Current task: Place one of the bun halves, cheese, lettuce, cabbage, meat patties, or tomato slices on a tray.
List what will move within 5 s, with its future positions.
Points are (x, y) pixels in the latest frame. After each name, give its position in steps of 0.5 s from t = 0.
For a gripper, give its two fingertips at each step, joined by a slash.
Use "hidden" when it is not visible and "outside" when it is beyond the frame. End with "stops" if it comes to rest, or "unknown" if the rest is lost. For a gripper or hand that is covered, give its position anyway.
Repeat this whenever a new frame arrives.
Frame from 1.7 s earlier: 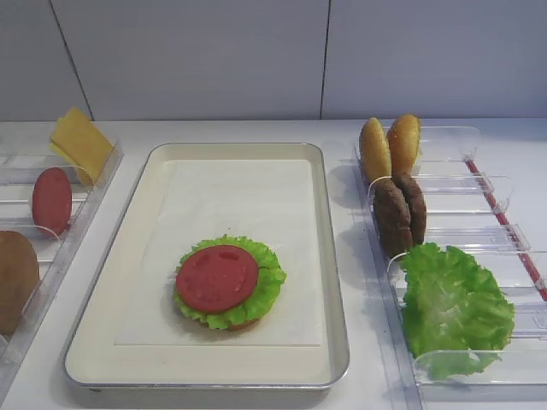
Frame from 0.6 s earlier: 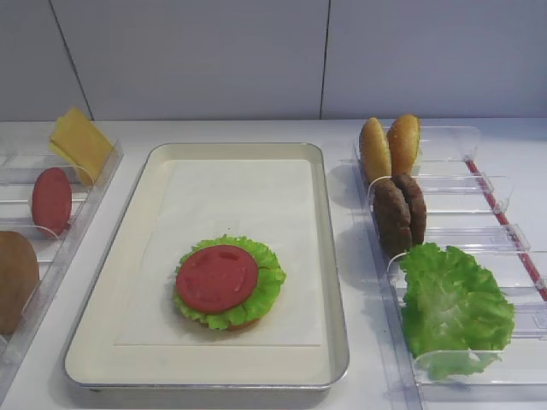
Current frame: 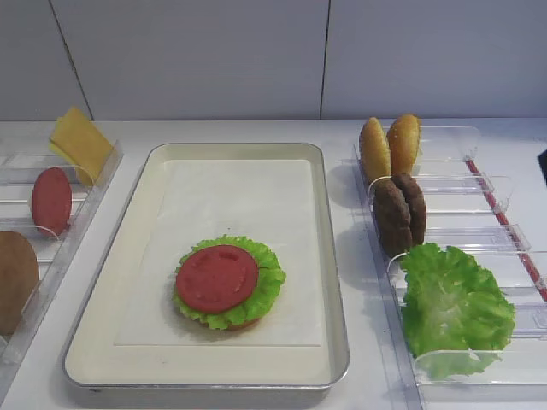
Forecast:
brown meat patty: (392, 218) (392, 218) (392, 218) (392, 218) (392, 218) (392, 218) (392, 218) (392, 218) (395, 215) (385, 185) (367, 124)
robot's right gripper: outside (420, 139)/(460, 142) (376, 164)/(417, 165) (369, 180)/(408, 181) (365, 189)/(403, 189) (362, 197)/(395, 193) (370, 197)/(403, 193) (374, 212)/(397, 209) (383, 212)/(396, 210) (364, 165)/(377, 163) (358, 105)/(371, 104)

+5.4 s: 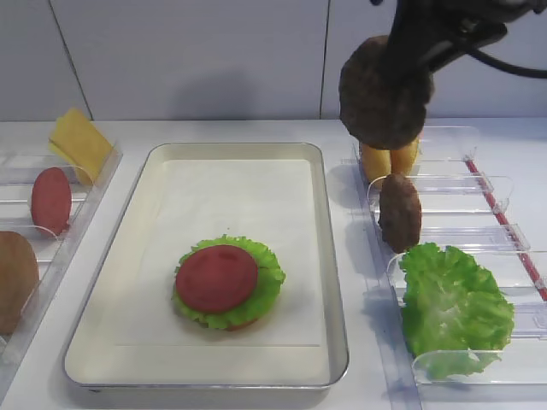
brown meat patty: (385, 92) (343, 198) (288, 225) (231, 233) (208, 246) (212, 259) (217, 261) (220, 265) (227, 272) (231, 273) (238, 272)
robot's right gripper: (379, 72)/(394, 72) (355, 175)/(368, 174) (296, 192)/(309, 194) (238, 207)/(248, 213) (218, 234)/(226, 243) (224, 242)/(232, 250) (234, 247)/(242, 255) (233, 252)/(242, 260) (216, 238)/(251, 269) (225, 249)/(265, 272) (245, 240)/(288, 251)

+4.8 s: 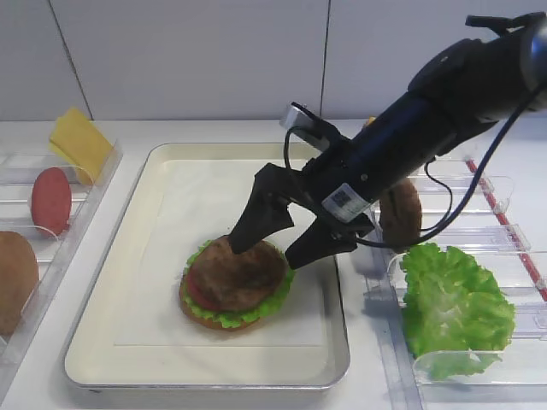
robot's right gripper: (240, 247)/(282, 261) (254, 220)/(298, 228) (279, 146)/(325, 146) (348, 93)/(392, 80) (409, 113)/(456, 92) (512, 141)/outside outside outside outside stops

